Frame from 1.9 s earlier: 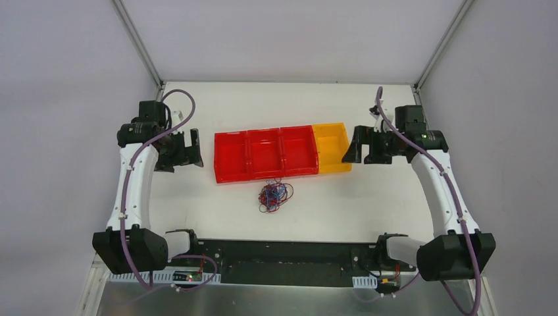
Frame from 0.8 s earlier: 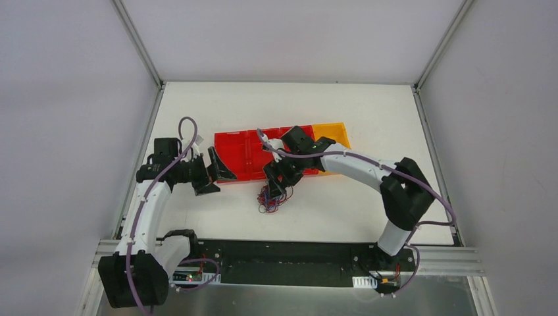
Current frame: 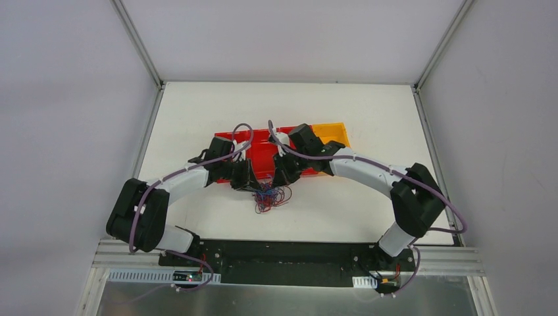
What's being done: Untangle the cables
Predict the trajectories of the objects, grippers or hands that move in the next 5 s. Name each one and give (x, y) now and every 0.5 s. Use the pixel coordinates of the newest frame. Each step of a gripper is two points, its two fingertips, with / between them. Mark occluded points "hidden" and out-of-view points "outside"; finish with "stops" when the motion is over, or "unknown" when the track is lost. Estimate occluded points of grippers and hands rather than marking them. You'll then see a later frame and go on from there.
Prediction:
tangled cable bundle: (271, 196) (254, 192) (243, 199) (231, 206) (229, 205) (229, 205) (243, 204) (266, 196) (266, 201) (266, 193) (255, 197)
blue cable: (271, 193) (283, 176) (314, 163) (345, 151) (337, 142) (333, 147) (330, 147) (330, 147) (330, 147) hidden (330, 147)
red cable: (273, 196) (256, 194) (244, 200) (233, 206) (232, 205) (232, 205) (245, 204) (268, 196) (269, 200) (279, 192) (299, 181)
thin dark brown cable: (271, 196) (254, 192) (243, 199) (231, 206) (229, 205) (229, 205) (243, 204) (266, 196) (266, 201) (263, 193) (246, 196)
robot's left gripper: (261, 189)/(262, 189) (245, 180)/(245, 180) (230, 191)/(230, 191) (220, 191)/(231, 195) (217, 181)/(233, 188) (216, 188)/(234, 197) (248, 191)/(249, 191) (267, 182)/(267, 182) (265, 191)/(266, 191) (256, 183)/(256, 183) (219, 194)/(219, 194)
robot's right gripper: (273, 186)/(273, 186) (320, 172)/(320, 172) (357, 160)/(357, 160) (371, 136)/(371, 136) (351, 120)/(351, 120) (332, 136)/(350, 133) (319, 161)/(336, 161) (289, 180)/(305, 179) (276, 191)/(291, 189) (299, 185)/(299, 185) (361, 163)/(361, 163)

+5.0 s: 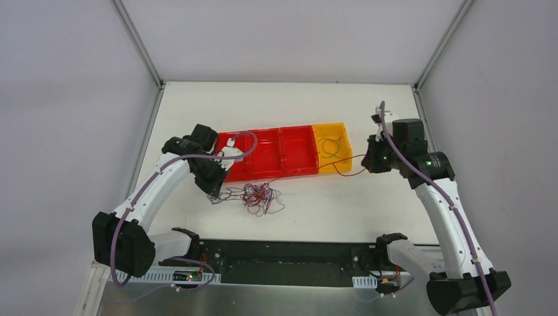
tangled cable bundle: (254, 197) (242, 202) (230, 209) (213, 205) stops
red cable: (301, 180) (320, 168) (341, 152) (408, 140) (428, 82) (369, 83) (335, 109) (318, 101) (307, 86) (300, 95) (297, 128)
thin dark brown cable: (244, 196) (229, 204) (217, 211) (205, 208) stops
robot's left gripper: (217, 195)/(217, 196) (202, 208)/(202, 208) (193, 215)/(194, 215) (187, 215)/(187, 216) (189, 184)/(204, 197) (199, 160)/(217, 173) (205, 153)/(223, 165) (205, 153)/(223, 164) (205, 152)/(223, 162) (208, 151)/(226, 159) (209, 150)/(226, 158)
robot's right gripper: (363, 162)/(363, 162) (406, 141)/(406, 141) (447, 104)/(447, 104) (480, 80)/(480, 80) (465, 43)/(465, 43) (449, 9)/(449, 9) (354, 42)/(354, 42) (336, 22)/(336, 22) (317, 17)/(317, 17) (301, 28)/(301, 28) (289, 95)/(289, 95)

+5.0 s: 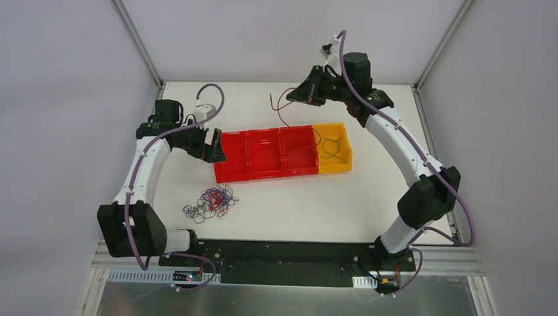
red cable: (296, 130) (307, 140) (312, 152) (311, 157) (311, 156) (310, 155) (310, 155) (306, 154) (297, 145) stops
robot's left gripper: (209, 150)/(227, 158) (213, 153)/(230, 162) (234, 147)/(248, 157) (229, 146)/(245, 154) (228, 146)/(245, 155) (228, 147)/(245, 155) (228, 147)/(245, 156) (228, 147)/(245, 156) (228, 149)/(244, 157) (227, 149)/(243, 155) (231, 145)/(246, 151)
robot's right gripper: (288, 96)/(288, 96) (303, 111)/(303, 111) (310, 130)/(310, 130) (305, 137)/(307, 136) (324, 133)/(334, 130) (326, 147)/(332, 146) (325, 147)/(331, 147) (325, 149)/(325, 149) (296, 138)/(296, 138) stops

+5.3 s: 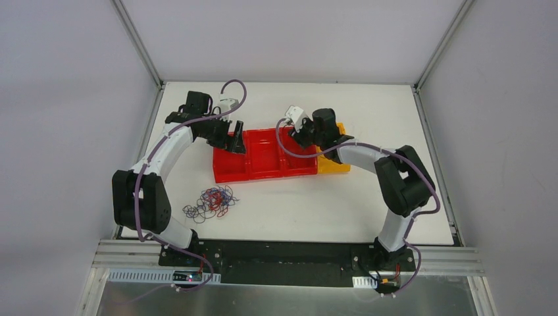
tangled cable bundle: (212, 203) (212, 203) (212, 207) (213, 205) (214, 207) (256, 198) (285, 194) (291, 194) (294, 192) (300, 193) (305, 191)
thin dark brown cable: (204, 208) (204, 208) (205, 211) (206, 210) (208, 210) (253, 200) (282, 196) (287, 196) (289, 194) (291, 196) (283, 187)
robot's left gripper: (230, 145)/(246, 151) (208, 154)/(223, 166) (223, 213)/(224, 219) (274, 181)/(276, 187) (207, 205)/(207, 225) (250, 202)/(250, 203) (257, 198)/(260, 217) (262, 190)/(271, 207) (272, 192)/(281, 203) (277, 200)/(278, 200) (257, 182)/(257, 182)
robot's right gripper: (292, 137)/(298, 128) (295, 135)/(310, 119) (306, 136)/(326, 132) (314, 169)/(332, 167) (316, 173)/(333, 168) (317, 176)/(332, 172) (307, 187)/(320, 182) (296, 205)/(308, 195) (304, 200)/(304, 200) (315, 200)/(315, 200) (326, 200)/(326, 200)

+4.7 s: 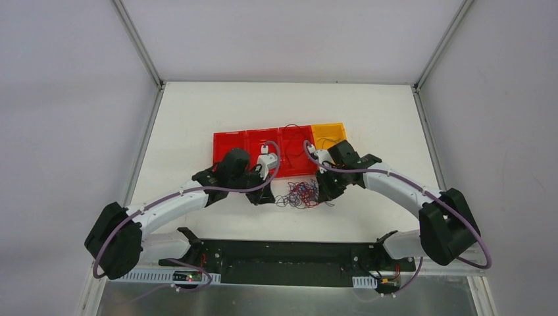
tangled cable bundle: (302, 195) (306, 189) (313, 196) (314, 199) (319, 202) (335, 206) (336, 205) (340, 206) stops
thin dark brown cable: (292, 197) (279, 182) (264, 178) (243, 168) (224, 174) (280, 210) (282, 212) (282, 212) (282, 213) (277, 216) (294, 225)
robot's left gripper: (275, 199)/(275, 199) (244, 164)/(244, 164) (216, 152)/(216, 152) (178, 137)/(179, 137) (144, 143)/(144, 143) (145, 146)/(149, 146) (279, 193)/(281, 215) (306, 207)/(305, 223) (304, 218)/(302, 224) (300, 208)/(300, 209) (257, 154)/(258, 154)
robot's right gripper: (319, 201)/(319, 201) (332, 200)/(332, 200) (352, 207)/(352, 207) (370, 218)/(370, 218) (381, 219)/(381, 219) (389, 212)/(389, 212) (378, 207)/(378, 207) (347, 198)/(361, 192) (328, 204)/(341, 197) (335, 209)/(337, 208) (342, 207)/(342, 207)

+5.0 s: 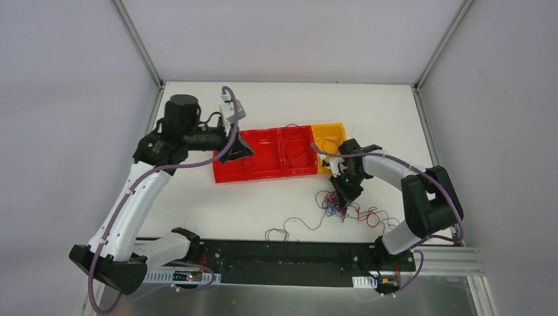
tangled cable bundle: (343, 208) (339, 207) (336, 207) (335, 207) (335, 207) (335, 207) (335, 207) (334, 206) (331, 205) stops
robot's left gripper: (255, 152)/(256, 152) (286, 189)/(292, 205) (314, 182)/(321, 189) (318, 192)/(323, 197) (316, 192)/(321, 198) (318, 198)/(322, 201) (322, 199)/(323, 200) (324, 201)/(324, 201) (329, 191)/(329, 191) (317, 177)/(319, 197) (305, 193)/(306, 213)
robot's right gripper: (343, 207)/(343, 207) (337, 204)/(337, 204) (327, 201)/(327, 201) (326, 201)/(326, 201) (327, 201)/(327, 201) (327, 201)/(327, 201) (327, 201)/(327, 201) (324, 198)/(325, 197) (321, 197)/(325, 196) (325, 196)/(325, 196) (323, 192)/(323, 192)

